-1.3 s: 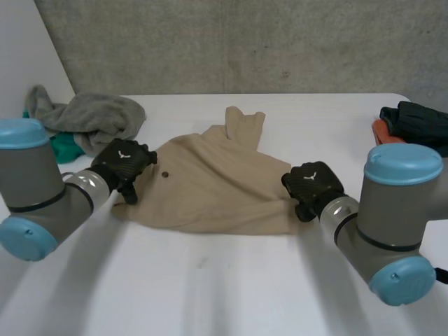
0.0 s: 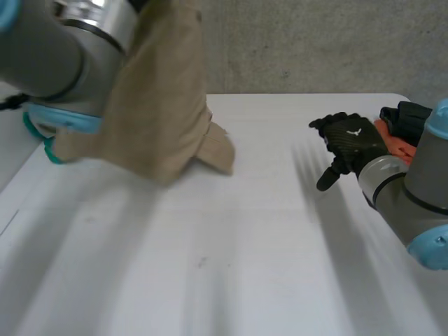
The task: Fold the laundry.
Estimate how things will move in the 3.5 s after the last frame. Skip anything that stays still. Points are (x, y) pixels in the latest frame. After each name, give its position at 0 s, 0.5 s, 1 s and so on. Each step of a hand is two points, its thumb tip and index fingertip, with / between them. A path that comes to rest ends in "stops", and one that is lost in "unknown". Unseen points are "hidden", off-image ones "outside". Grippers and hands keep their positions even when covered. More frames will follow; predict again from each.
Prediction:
tan shorts: (158, 98) (197, 163) (221, 202) (214, 192) (214, 92) (208, 61) (209, 62) (234, 171)
left black-gloved robot hand: outside outside (132, 272)/(156, 219) (134, 265)/(150, 238) (56, 24)/(62, 14) outside outside (143, 236)/(165, 209)
right black-gloved robot hand: (320, 187)/(310, 125) (324, 216)/(298, 169) (311, 247)/(280, 213) (299, 190)/(285, 169) (350, 57)/(344, 39) (343, 40)/(339, 22) (336, 64)/(330, 43) (330, 211)/(314, 183)

